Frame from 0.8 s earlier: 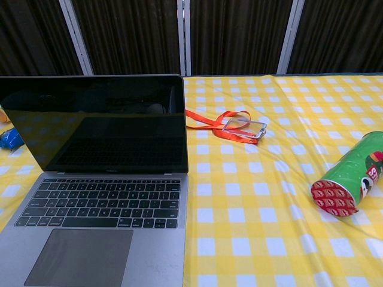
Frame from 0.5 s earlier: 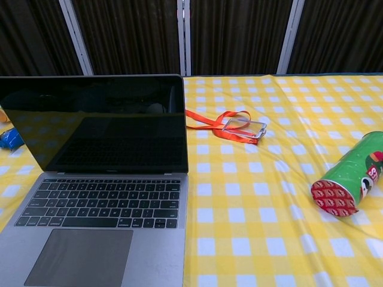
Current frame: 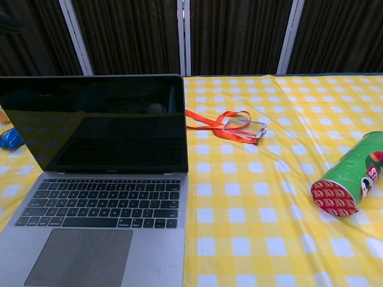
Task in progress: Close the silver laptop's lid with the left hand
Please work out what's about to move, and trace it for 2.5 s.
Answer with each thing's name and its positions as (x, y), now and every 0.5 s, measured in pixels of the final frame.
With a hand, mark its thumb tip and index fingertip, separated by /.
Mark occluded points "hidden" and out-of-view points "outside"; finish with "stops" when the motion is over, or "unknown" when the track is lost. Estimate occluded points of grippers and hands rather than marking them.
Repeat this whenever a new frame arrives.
silver laptop: (98, 181) (98, 181) (96, 188) (95, 223) (95, 232) (95, 232)
black and silver robot hand: (0, 32)/(22, 26) (46, 58)/(94, 76) (39, 66)/(87, 92) (13, 127)/(74, 154) (24, 176)/(79, 198) (38, 200)/(86, 220)

